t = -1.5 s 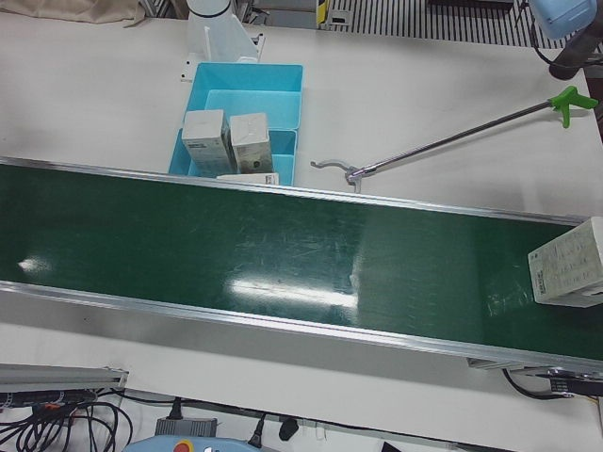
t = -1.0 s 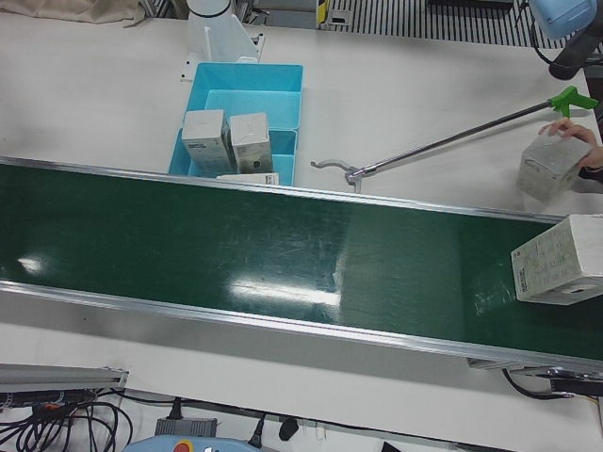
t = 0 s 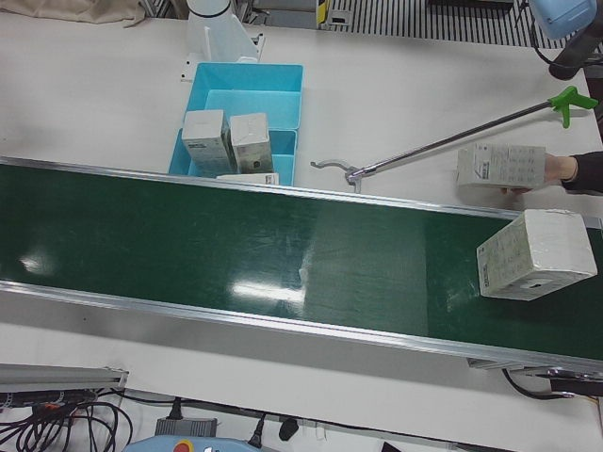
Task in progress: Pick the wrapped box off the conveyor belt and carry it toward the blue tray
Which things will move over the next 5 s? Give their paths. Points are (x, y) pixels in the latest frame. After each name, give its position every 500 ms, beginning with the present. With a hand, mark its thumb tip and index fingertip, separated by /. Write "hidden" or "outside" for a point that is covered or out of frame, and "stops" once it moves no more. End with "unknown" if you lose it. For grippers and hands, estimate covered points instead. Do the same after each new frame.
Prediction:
white plastic-wrapped box: (535, 254) (515, 252) (495, 250) (475, 248) (455, 246) (435, 244) (416, 241) (397, 238) (377, 236) (358, 233) (338, 231)
grey plastic-wrapped box: (501, 166) hidden hidden hidden hidden (531, 177) (530, 178) stops
human hand: (514, 191)/(499, 183) (536, 202)/(520, 199) (557, 213)/(541, 215) (558, 207)/(536, 204) (553, 197)/(522, 186) (548, 186)/(508, 167) (548, 185)/(510, 165) (548, 188)/(515, 166) (544, 193)/(513, 163) (543, 192)/(516, 164) (542, 190)/(519, 166)

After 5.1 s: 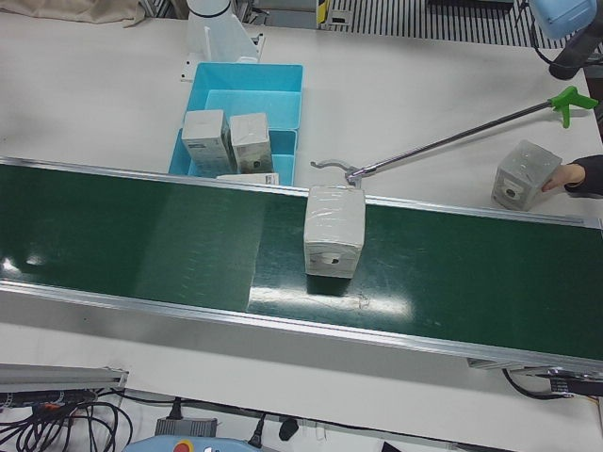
white plastic-wrapped box: (334, 231) (314, 229) (293, 227) (272, 225) (253, 223) (235, 220) (217, 218) (199, 216) (181, 214) (162, 212) (144, 210)
grey plastic-wrapped box: (526, 175) (526, 172) (525, 169) (520, 169) (521, 169) (523, 169) (525, 169) (521, 165) (517, 159) (535, 150) (539, 145)
human hand: (542, 190)/(520, 166) (539, 189)/(521, 163) (535, 187)/(520, 160) (531, 185)/(517, 162) (532, 184)/(516, 159) (536, 184)/(516, 155) (540, 184)/(516, 152) (540, 170)/(519, 157) (539, 153)/(524, 164) (538, 164)/(533, 159) (537, 172)/(540, 155)

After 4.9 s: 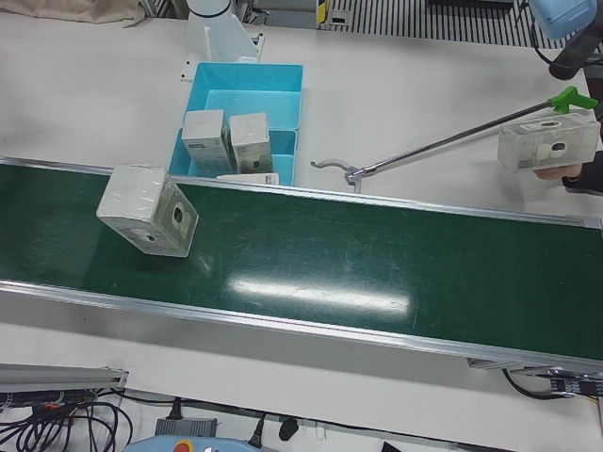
white plastic-wrapped box: (148, 210) (130, 208) (112, 206) (95, 204) (78, 203) (61, 201) (45, 199) (30, 197) (17, 195) (7, 185) (5, 152)
grey plastic-wrapped box: (548, 142) (510, 156) (472, 169) (454, 175) (480, 182) (532, 198) (528, 198) (526, 196) (545, 170) (557, 153) (548, 163)
human hand: (537, 172)/(541, 154) (535, 172)/(536, 156) (533, 172)/(531, 157) (523, 182)/(514, 165) (523, 198)/(508, 182) (544, 208)/(526, 199) (545, 210)/(520, 198) (546, 211)/(517, 196) (547, 193)/(535, 178) (549, 180)/(547, 162) (555, 179)/(543, 152)

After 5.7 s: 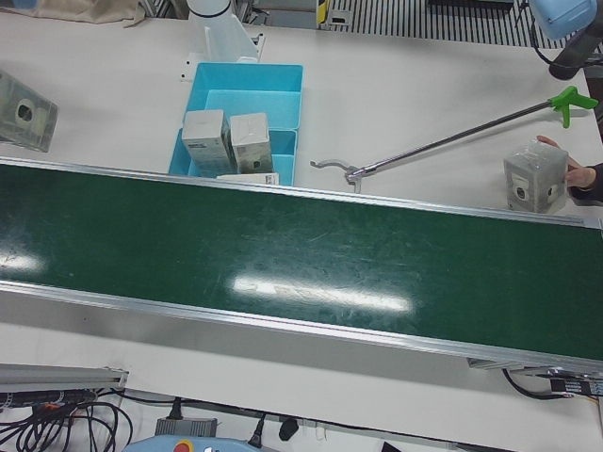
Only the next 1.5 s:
white plastic-wrapped box: (2, 106) (134, 125) (266, 143) (351, 154)
grey plastic-wrapped box: (536, 177) (551, 166) (565, 154) (575, 147)
human hand: (564, 179)/(537, 137) (568, 174)/(541, 150) (572, 170)/(546, 163) (575, 167)/(548, 171)

